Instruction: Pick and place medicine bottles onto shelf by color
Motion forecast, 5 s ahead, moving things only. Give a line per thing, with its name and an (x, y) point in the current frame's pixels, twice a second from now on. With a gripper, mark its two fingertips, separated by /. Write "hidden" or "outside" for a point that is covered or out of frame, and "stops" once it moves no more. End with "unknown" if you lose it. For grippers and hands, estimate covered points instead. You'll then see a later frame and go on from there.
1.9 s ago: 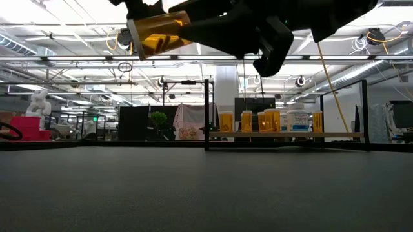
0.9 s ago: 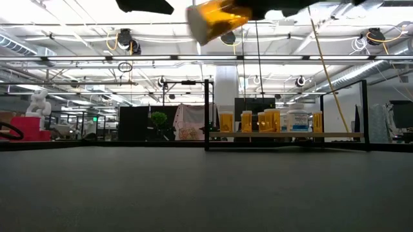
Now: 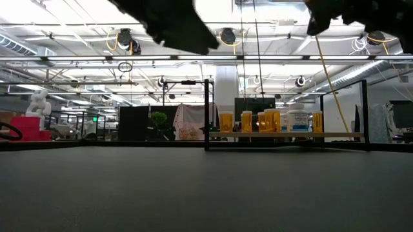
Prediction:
amber pill bottle with white cap: hidden hidden hidden hidden hidden hidden hidden hidden hidden (223, 41) (222, 49)
left gripper: (218, 46)/(207, 53) outside outside outside outside outside outside outside outside (227, 44)/(216, 49) (226, 54)/(215, 59)
right gripper: outside outside outside outside outside outside outside outside outside (253, 8)/(258, 11) (228, 21)/(231, 34)

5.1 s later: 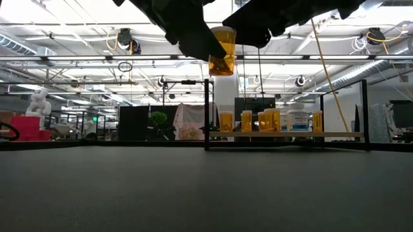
amber pill bottle with white cap: (222, 51) (223, 50) (224, 49) (227, 47) (227, 46) (233, 43) (247, 25) (257, 5) (257, 3) (258, 6) (256, 16)
left gripper: (225, 55)/(215, 61) (227, 53)/(216, 59) (229, 52)/(218, 58) (232, 49)/(220, 56) (233, 50)/(221, 57) (235, 49)/(225, 59) (248, 38)/(237, 51) (263, 26)/(249, 34) (262, 22)/(247, 20) (264, 21)/(250, 23) (263, 28)/(251, 37)
right gripper: (223, 23)/(226, 39) (226, 24)/(223, 37) (224, 27)/(222, 37) (222, 28)/(223, 37) (221, 27)/(223, 37) (227, 22)/(229, 33) (237, 15)/(237, 28) outside outside outside outside

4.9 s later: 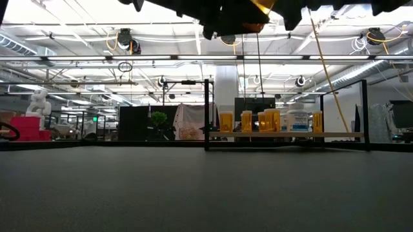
amber pill bottle with white cap: (259, 10) (243, 39) (237, 50) (237, 51) (238, 51) (238, 51) (239, 51) (241, 51) (234, 51) (226, 50) (221, 53)
left gripper: (268, 21)/(254, 31) (243, 57)/(236, 63) (233, 68)/(226, 74) (232, 70)/(225, 76) (232, 69)/(227, 74) (233, 68)/(227, 74) (233, 67)/(227, 74) (235, 64)/(225, 76) (212, 68)/(203, 77) (181, 73)/(176, 79) (157, 77)/(155, 79)
right gripper: outside (267, 14)/(261, 35) (252, 32)/(252, 48) (245, 38)/(247, 48) (240, 43)/(244, 43) (238, 39)/(245, 46) (240, 40)/(246, 46) (244, 41)/(249, 47) (236, 43)/(242, 46) (226, 45)/(233, 44) (220, 50)/(227, 46)

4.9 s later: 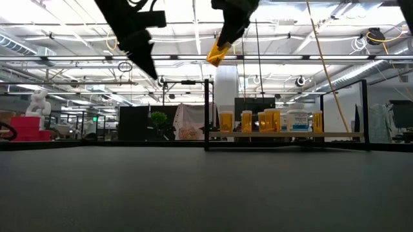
amber pill bottle with white cap: (219, 50) (228, 66) (231, 94) (229, 113) (230, 119) stops
left gripper: (157, 78)/(155, 80) (157, 74)/(154, 76) (157, 73)/(154, 75) (157, 73)/(154, 75) (157, 73)/(154, 75) (157, 73)/(154, 75) (159, 71)/(156, 74) (161, 69)/(158, 72) (177, 58)/(173, 61) (188, 48)/(181, 54) (191, 61)/(187, 66)
right gripper: (218, 46)/(225, 43) (227, 65)/(234, 59) (231, 92)/(230, 89) (230, 109)/(226, 107) (231, 117)/(227, 114) (231, 117)/(225, 114) (229, 113)/(224, 111) (229, 83)/(227, 82) (251, 47)/(249, 44) (293, 49)/(291, 42) (311, 63)/(310, 59)

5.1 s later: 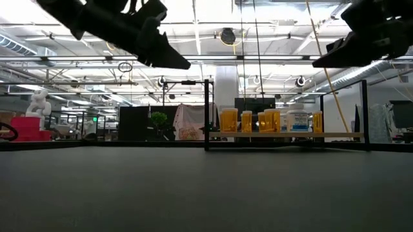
left gripper: (191, 64)/(188, 69) (183, 79)/(180, 83) (172, 86)/(170, 90) (154, 89)/(152, 93) (133, 81)/(130, 85) (122, 77)/(120, 82) (119, 74)/(116, 79) (118, 75)/(116, 80) (112, 72)/(105, 81) (98, 63)/(77, 82) (79, 47)/(70, 73)
right gripper: (313, 66)/(312, 63) (311, 78)/(310, 75) (309, 80)/(309, 77) (309, 74)/(309, 71) (309, 68)/(309, 65) (311, 60)/(310, 56) (317, 58)/(317, 55) (319, 59)/(319, 56) (319, 59)/(318, 55) (319, 54)/(319, 50) (319, 52)/(319, 48)

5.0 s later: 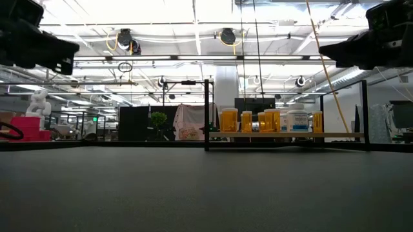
left gripper: (79, 47)/(70, 73) (72, 30)/(67, 56) (72, 34)/(71, 63) (78, 37)/(74, 65) (83, 42)/(77, 68) (87, 46)/(78, 70) stops

